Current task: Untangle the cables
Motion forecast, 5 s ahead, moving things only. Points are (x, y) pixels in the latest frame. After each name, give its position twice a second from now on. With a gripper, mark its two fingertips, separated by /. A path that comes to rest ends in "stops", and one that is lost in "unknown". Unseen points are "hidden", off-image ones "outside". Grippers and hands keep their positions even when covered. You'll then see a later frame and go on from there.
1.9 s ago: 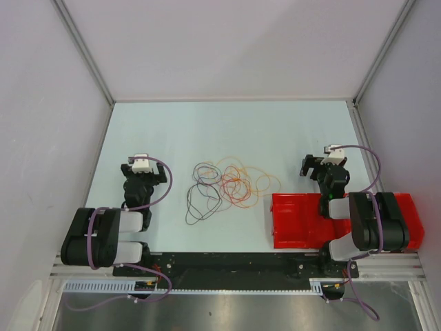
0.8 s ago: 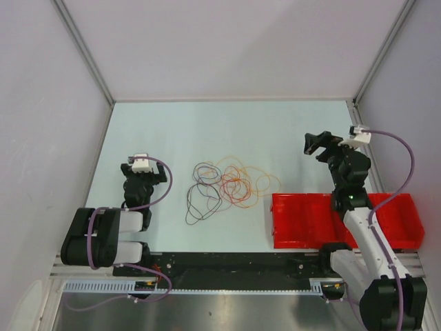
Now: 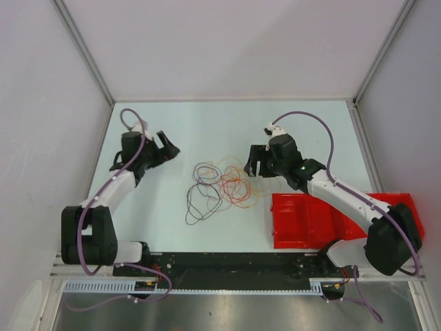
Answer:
blue cable: (207, 173) (207, 173) (207, 173) (206, 170) (198, 138) (195, 117) (220, 108) (218, 134) (230, 141) (229, 150) (233, 146)
dark brown cable: (203, 201) (203, 201) (203, 201) (203, 201) (201, 198) (201, 196) (197, 194) stops
robot's left gripper: (162, 158)/(179, 150) (172, 165)/(189, 159) (186, 168)/(198, 167) (195, 164)/(195, 164) (196, 112)/(196, 112) (181, 75)/(181, 75) (201, 79)/(201, 79) (208, 85)/(208, 85) (222, 101)/(222, 101) (228, 103)/(228, 103) (231, 106)/(231, 106)
robot's right gripper: (246, 169)/(263, 168) (244, 171)/(261, 170) (246, 172)/(264, 170) (248, 173)/(266, 171) (250, 170)/(268, 168) (256, 149)/(272, 143) (232, 153)/(244, 148) (227, 146)/(239, 140) (239, 147)/(243, 136) (237, 148)/(237, 148) (235, 150)/(234, 144)

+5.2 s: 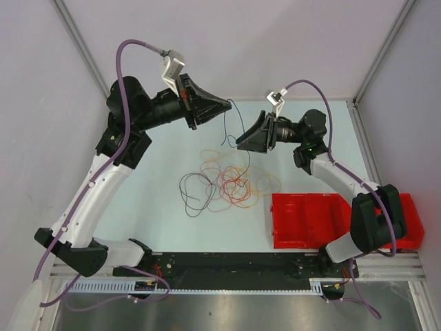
blue cable: (236, 143) (232, 158) (236, 152) (253, 145) (293, 146) (305, 153) (315, 186) (310, 198) (310, 210) (302, 215) (292, 217)
robot's left gripper: (231, 105)/(231, 105) (233, 106)/(233, 106) (235, 106)/(235, 106) (219, 108)/(235, 119) (187, 143)/(211, 145) (173, 176)/(196, 178) (169, 179)/(193, 181) (169, 183)/(192, 185) stops
robot's right gripper: (238, 145)/(236, 140) (246, 147)/(243, 139) (230, 153)/(230, 153) (261, 124)/(261, 124) (310, 120)/(310, 120) (327, 142)/(327, 142) (329, 168)/(329, 168) (323, 188)/(323, 188) (327, 196)/(327, 196) (317, 204)/(317, 204) (299, 202)/(299, 202)

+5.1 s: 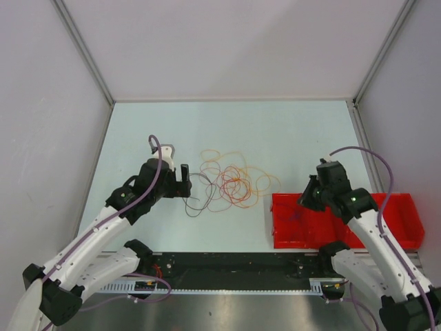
dark brown cable: (196, 193) (196, 193) (196, 193) (196, 193) (196, 193) (199, 189) (211, 167) (214, 197) (235, 205) (237, 211) (239, 214)
robot's left gripper: (166, 183)/(190, 184) (166, 183)/(191, 185) (166, 184)/(190, 185) (179, 188)/(202, 190) (203, 191)/(218, 194) (206, 193)/(213, 195) (213, 170)/(213, 170) (224, 176)/(224, 176) (241, 196)/(241, 196) (242, 206)/(242, 206) (244, 204)/(244, 204)
robot's right gripper: (298, 202)/(298, 202) (292, 205)/(292, 205) (288, 195)/(300, 200) (290, 186)/(304, 192) (292, 183)/(307, 187) (290, 184)/(305, 188) (287, 184)/(301, 187) (277, 178)/(289, 177) (266, 188)/(272, 180) (260, 198)/(261, 183) (249, 208)/(249, 202)

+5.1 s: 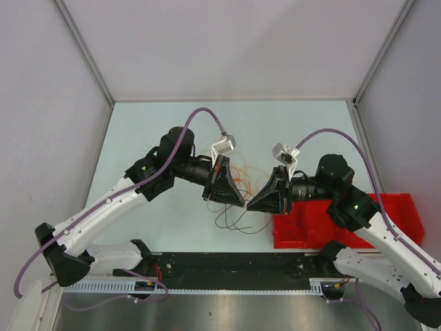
dark brown cable: (240, 214) (259, 194) (278, 173) (297, 190) (297, 206) (292, 217) (290, 221) stops
robot's left gripper: (244, 204)/(244, 204) (223, 180)/(233, 197) (170, 182)/(193, 191) (162, 184)/(186, 189) stops
robot's right gripper: (247, 206)/(247, 206) (251, 179)/(251, 179) (280, 161)/(280, 161) (295, 179)/(295, 179) (296, 195)/(296, 195) (291, 200)/(291, 200) (288, 204)/(288, 204) (281, 202)/(281, 202) (280, 207)/(281, 208) (273, 189)/(294, 194) (272, 206)/(295, 210)

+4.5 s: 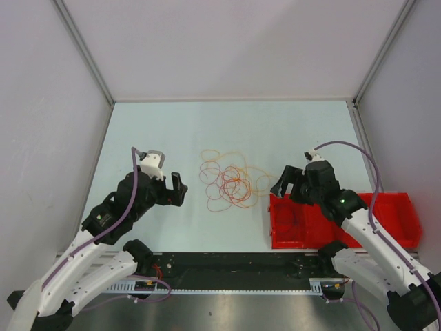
orange cable: (236, 186) (236, 186) (236, 186) (236, 186) (236, 186) (236, 186) (236, 186) (236, 186) (236, 186) (232, 182) (236, 171)
robot's left gripper: (162, 182)/(186, 187) (162, 182)/(186, 187) (162, 182)/(186, 187) (162, 182)/(186, 187) (162, 182)/(186, 187) (185, 185)/(206, 190) (211, 183)/(230, 187) (226, 180)/(242, 181) (231, 179)/(234, 179) (232, 174)/(232, 174) (242, 128)/(242, 128)
robot's right gripper: (273, 190)/(293, 195) (273, 205)/(296, 209) (275, 210)/(299, 214) (284, 218)/(309, 223) (295, 218)/(306, 221) (285, 199)/(296, 201) (301, 190)/(321, 197) (302, 191)/(324, 197) (304, 191)/(326, 197) (306, 192)/(328, 198) (291, 185)/(309, 185)

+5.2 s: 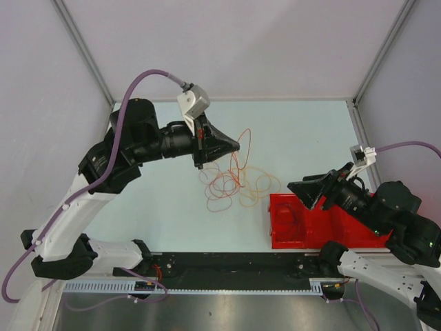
orange cable: (238, 165) (244, 169) (244, 166) (243, 161) (247, 150) (280, 144) (313, 143) (325, 153) (345, 165) (345, 174) (354, 185)
robot's left gripper: (240, 146)/(240, 146) (244, 157)/(244, 157) (242, 152)/(242, 152) (242, 149)/(242, 149) (227, 132)/(227, 132) (237, 160)/(237, 160) (234, 169)/(253, 175) (199, 172)/(220, 178) (168, 188)/(190, 192) (165, 189)/(187, 193) (164, 189)/(186, 193)
robot's right gripper: (288, 183)/(302, 177) (257, 180)/(271, 172) (241, 184)/(254, 177) (235, 180)/(237, 179) (253, 164)/(253, 164) (285, 114)/(285, 114) (318, 106)/(318, 106) (342, 109)/(342, 109) (359, 119)/(359, 119) (373, 134)/(373, 134) (374, 151)/(374, 151)

